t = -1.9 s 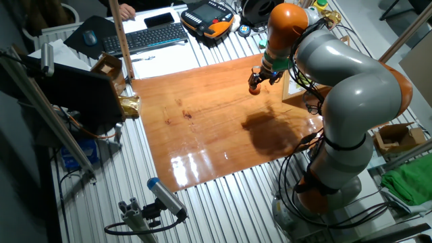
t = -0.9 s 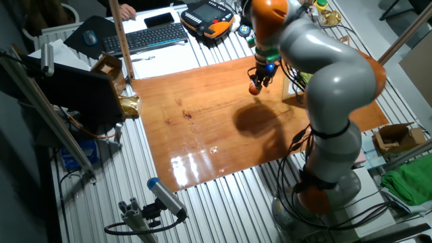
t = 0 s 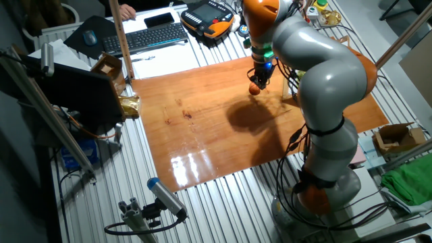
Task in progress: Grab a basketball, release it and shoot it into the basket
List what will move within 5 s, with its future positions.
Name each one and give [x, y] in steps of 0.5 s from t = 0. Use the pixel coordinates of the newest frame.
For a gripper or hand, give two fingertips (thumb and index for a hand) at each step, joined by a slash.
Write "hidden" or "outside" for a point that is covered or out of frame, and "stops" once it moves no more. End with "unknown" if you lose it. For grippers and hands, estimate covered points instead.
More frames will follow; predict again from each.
gripper: [261, 87]/[261, 87] [261, 87]/[261, 87] [260, 87]/[260, 87] [260, 87]/[260, 87] [253, 85]/[258, 82] [247, 83]/[258, 78] [246, 86]/[258, 79] [247, 88]/[260, 81] [247, 89]/[260, 82] [248, 90]/[258, 84] [249, 86]/[256, 82]

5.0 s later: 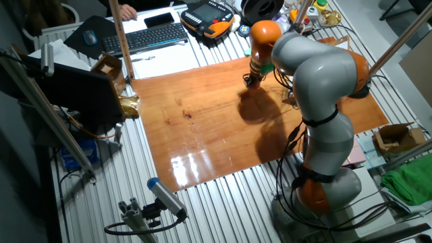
small orange basketball: [254, 85] [263, 83] [269, 80] [270, 77] [270, 76] [276, 72] [283, 66] [295, 57] [307, 51] [312, 52] [313, 52]
gripper: [249, 86]/[257, 81] [256, 85]/[265, 79] [263, 83]/[272, 77] [263, 80]/[273, 74] [263, 79]/[273, 75] [264, 79]/[274, 74] [275, 69]/[286, 64] [289, 59]/[299, 54] [299, 55]/[309, 48] [304, 55]/[314, 48] [307, 56]/[316, 49]

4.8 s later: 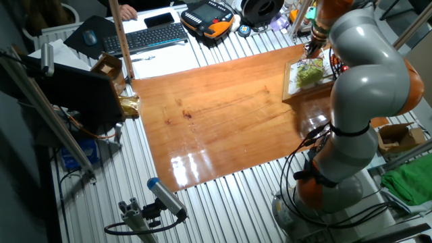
small orange basketball: [313, 52] [314, 52] [314, 53] [314, 52] [314, 52] [307, 42] [281, 28] [260, 57] [234, 84] [213, 107] [223, 104]
human hand: [136, 15]/[134, 19] [136, 15]/[134, 19] [136, 15]/[134, 19] [136, 15]/[134, 19] [136, 15]/[134, 19] [136, 15]/[134, 19] [136, 15]/[134, 19] [136, 15]/[134, 19] [155, 34]/[154, 44] [199, 80]/[200, 98] [228, 97]/[227, 106]
gripper: [306, 56]/[315, 49] [308, 56]/[316, 49] [308, 57]/[316, 50] [308, 56]/[316, 50] [306, 57]/[318, 48] [305, 57]/[317, 48] [298, 54]/[304, 50] [300, 51]/[300, 51] stops

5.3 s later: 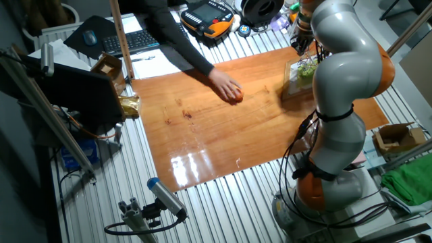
small orange basketball: [237, 95] [242, 91] [246, 88] [249, 86] stops
human hand: [241, 88]/[240, 95] [193, 29]/[187, 34] [147, 16]/[145, 21] [138, 13]/[136, 17] stops
gripper: [298, 54]/[299, 54] [294, 56]/[294, 56] [280, 65]/[284, 64] [261, 70]/[272, 67] [260, 70]/[271, 67] [260, 70]/[271, 68] [257, 70]/[269, 68] [249, 73]/[261, 71] [245, 79]/[258, 76] [244, 84]/[257, 81] [244, 85]/[256, 82]

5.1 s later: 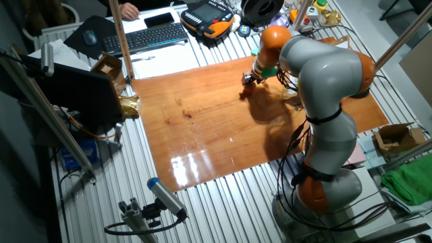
small orange basketball: [250, 87] [250, 87] [250, 88] [250, 88] [250, 88] [250, 88] [250, 88] [250, 88] [250, 87] [256, 82] [264, 75]
gripper: [244, 85]/[256, 82] [245, 86]/[253, 84] [250, 83]/[250, 83] [248, 82]/[254, 81] [244, 84]/[256, 82] [242, 87]/[257, 84] [242, 87]/[257, 84] [244, 87]/[254, 85] [245, 87]/[254, 84] [247, 83]/[256, 80] [256, 77]/[266, 74]

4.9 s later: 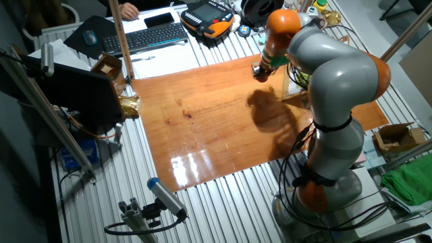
small orange basketball: [262, 76] [273, 69] [277, 64] [279, 63] [289, 57] [302, 47] [313, 43] [318, 43] stops
gripper: [255, 78]/[264, 75] [267, 71]/[277, 67] [271, 65]/[281, 61] [271, 64]/[281, 61] [282, 59]/[293, 56] [296, 49]/[306, 45] [307, 43]/[317, 39] [312, 45]/[321, 39] stops

